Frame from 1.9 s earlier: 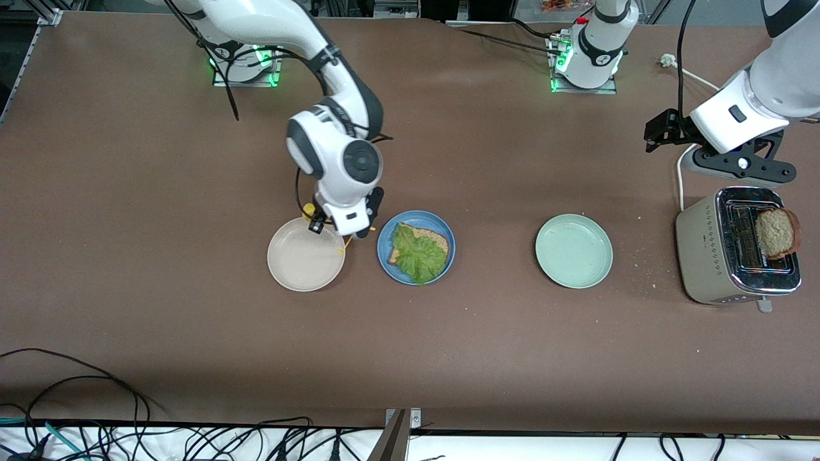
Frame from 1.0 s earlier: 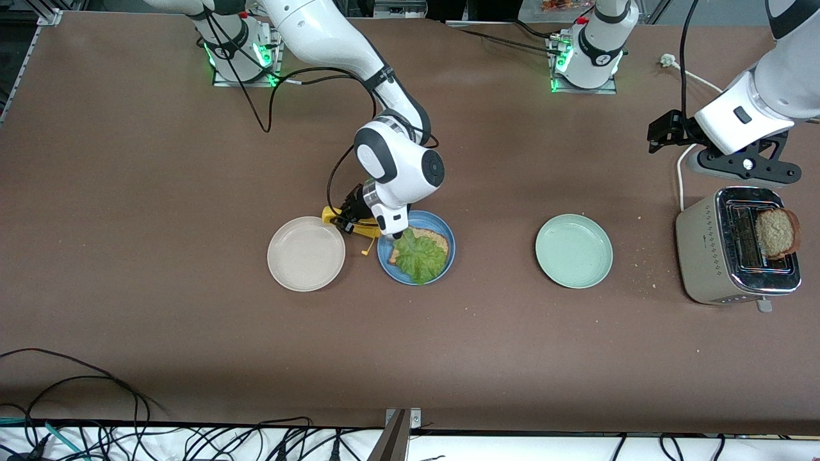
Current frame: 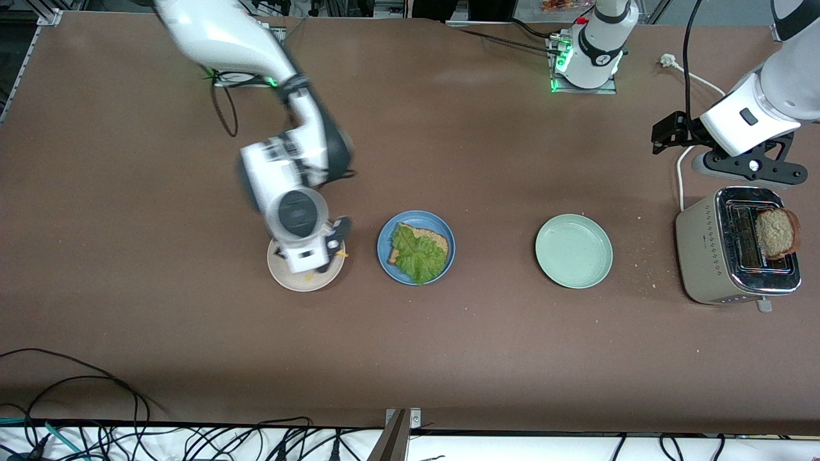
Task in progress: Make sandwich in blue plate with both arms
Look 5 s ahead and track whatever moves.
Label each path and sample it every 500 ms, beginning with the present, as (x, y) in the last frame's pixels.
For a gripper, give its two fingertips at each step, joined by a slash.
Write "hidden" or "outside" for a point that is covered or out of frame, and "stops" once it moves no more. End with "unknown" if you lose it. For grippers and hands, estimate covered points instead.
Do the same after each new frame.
yellow mustard bottle: (320, 250) (285, 254) (250, 258) (238, 261) stops
robot's left gripper: (657, 148)/(709, 158) (657, 149)/(710, 158) (657, 149)/(710, 158) (657, 149)/(710, 158) (657, 149)/(710, 158) (657, 149)/(709, 159) (657, 151)/(709, 160) (663, 153)/(714, 162) (669, 154)/(721, 162) (686, 158)/(737, 164) (697, 165)/(747, 168)
robot's right gripper: (290, 237)/(295, 228) (245, 250)/(248, 241) (239, 262)/(238, 252) (246, 267)/(244, 258) (253, 269)/(251, 262) (243, 282)/(238, 253) (205, 283)/(201, 249) (159, 257)/(168, 220) (113, 217)/(146, 193) (93, 198)/(137, 190) (83, 177)/(129, 171)

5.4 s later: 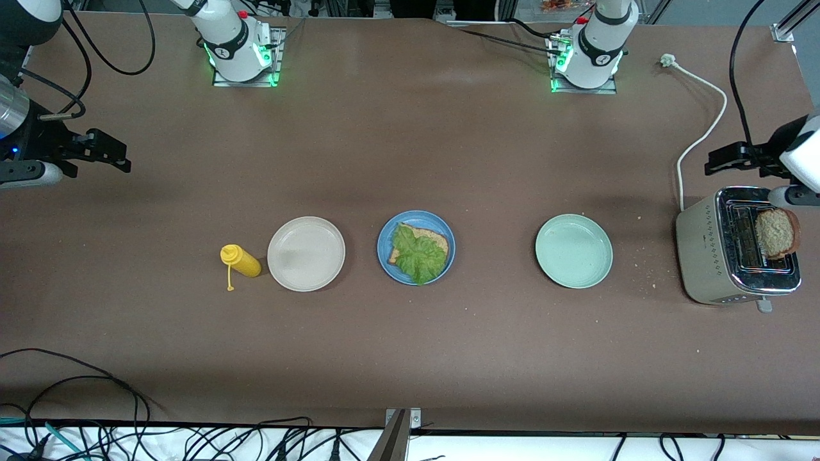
slice of toast: (775, 234) (775, 234) (775, 234) (775, 234) (775, 234) (779, 236) (789, 237) (796, 234) (800, 222) (776, 203) (687, 180)
robot's left gripper: (708, 169)/(758, 171) (741, 197)/(789, 200) (785, 208)/outside (801, 213)/outside (783, 219)/(818, 227) (779, 229)/(788, 231) (811, 233)/(815, 233) outside outside (805, 189)/(810, 190) (711, 171)/(715, 172)
robot's right gripper: (77, 173)/(127, 168) (72, 165)/(123, 159) (46, 161)/(101, 157) (50, 162)/(106, 157) (58, 160)/(112, 155) stops

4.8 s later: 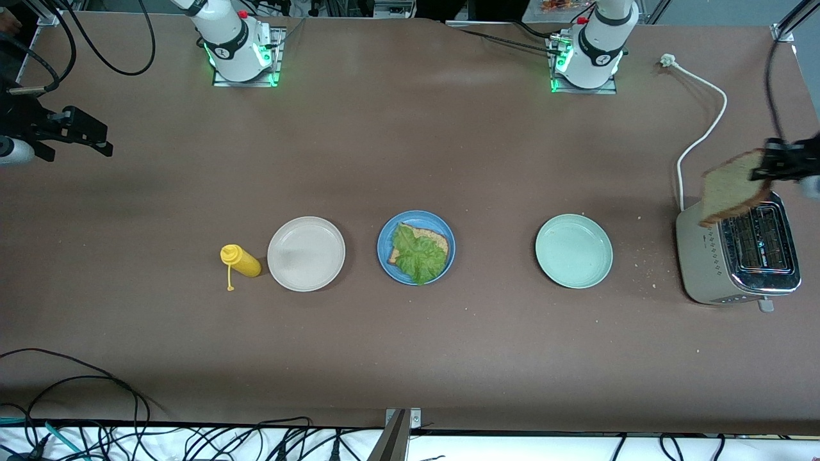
slice of toast: (737, 187) (619, 171) (524, 198) (451, 218) (423, 229) (413, 235) (405, 237) (409, 238) stops
robot's left gripper: (752, 175)/(757, 177) (639, 162)/(643, 164) (549, 196)/(551, 198) (460, 215)/(462, 217) (438, 223)/(440, 224) (419, 230)/(421, 232) (420, 234)/(422, 236) (435, 239)/(449, 251) (463, 240)/(486, 257) (539, 225)/(570, 245) (607, 189)/(654, 204)

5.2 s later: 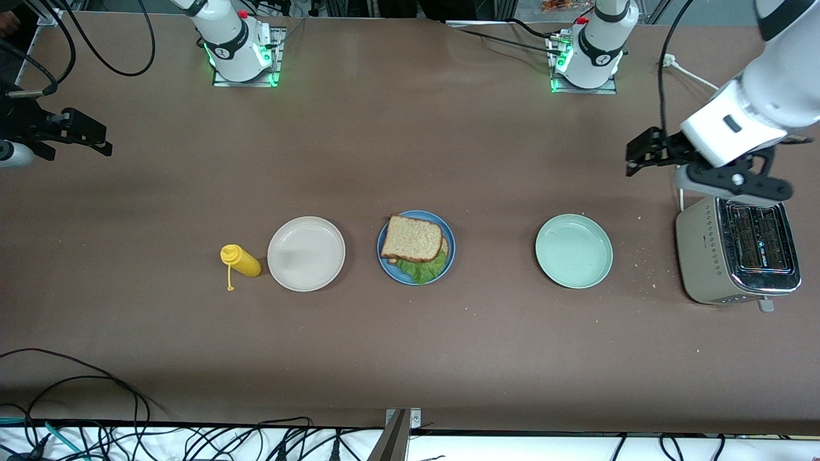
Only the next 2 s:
robot's left gripper: (630, 171)/(682, 183) (644, 157)/(696, 166) (651, 152)/(702, 159) (654, 153)/(705, 159) (657, 155)/(709, 160)

